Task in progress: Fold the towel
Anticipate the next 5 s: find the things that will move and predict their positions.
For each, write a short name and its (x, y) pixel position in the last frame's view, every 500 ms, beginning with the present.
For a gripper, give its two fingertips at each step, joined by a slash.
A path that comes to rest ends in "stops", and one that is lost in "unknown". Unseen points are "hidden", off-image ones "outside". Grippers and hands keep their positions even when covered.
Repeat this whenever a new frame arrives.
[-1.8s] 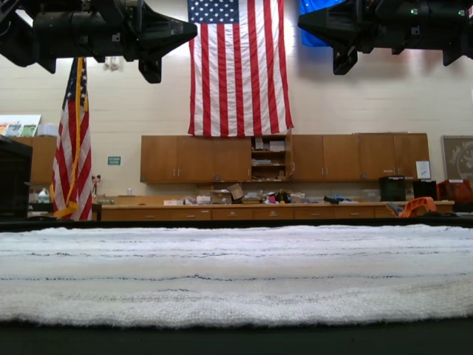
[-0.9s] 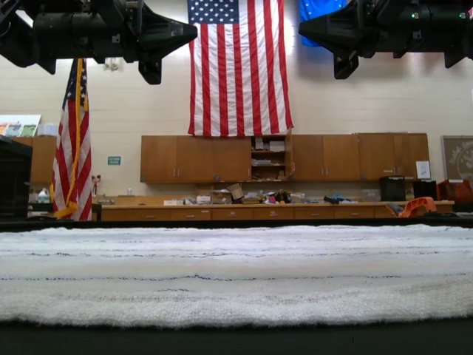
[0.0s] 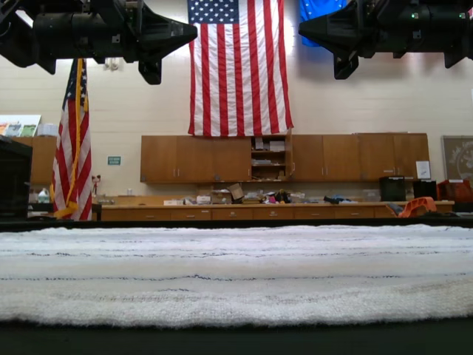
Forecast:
left gripper: (197, 33)/(197, 30) (197, 35)/(197, 32) (196, 62)/(196, 59) (212, 126)/(213, 124) (232, 172)/(234, 169) (243, 208)/(246, 206) (198, 211)/(200, 209) (120, 215)/(123, 214) (75, 215)/(78, 214) (62, 217)/(73, 217) (58, 219)/(78, 220)
right gripper: (299, 27)/(299, 30) (292, 42)/(292, 46) (285, 8)/(285, 12) outside outside outside outside outside outside outside outside

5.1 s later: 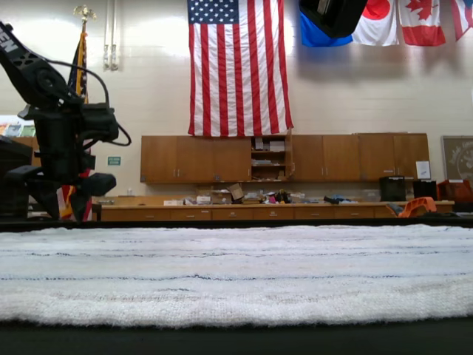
left gripper: (57, 220)/(79, 221) (53, 229)/(73, 230) (55, 229)/(72, 230) (57, 229)/(75, 230) (60, 230)/(72, 230) (64, 230)/(69, 231) (87, 217)/(89, 217) (122, 194)/(125, 193) (158, 172)/(161, 169) (216, 174)/(219, 171) (277, 167)/(280, 164)

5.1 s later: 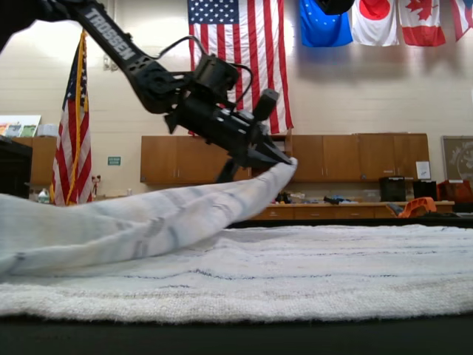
left gripper: (290, 165)/(293, 163) (304, 168)/(307, 166) (319, 172)/(322, 169) (286, 159)/(297, 149) (253, 147)/(272, 129) (210, 153)/(229, 127) (190, 173)/(209, 145) (195, 170)/(214, 142) (201, 165)/(219, 135) stops
right gripper: outside outside outside outside (307, 40)/(310, 44) (333, 127)/(337, 129) (332, 169)/(348, 173) (336, 192)/(356, 195) (340, 202)/(359, 206) (341, 207)/(360, 211) (342, 208)/(352, 210)

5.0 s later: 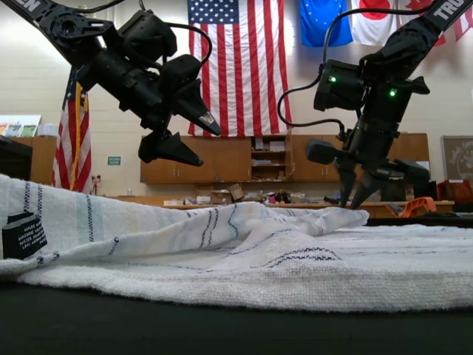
white striped towel: (244, 251) (244, 251) (245, 251) (245, 251) (245, 251) (245, 251) (246, 251) (248, 250) (256, 245) (282, 240) (314, 236)
right gripper: (342, 208)/(352, 210) (333, 209)/(353, 213) (353, 217)/(370, 216) (372, 224)/(386, 220) (377, 226)/(398, 226) (374, 230)/(395, 231) (376, 225)/(387, 225) (376, 218)/(380, 217) (369, 199)/(375, 198) (381, 197)/(386, 197) (398, 200)/(402, 200)

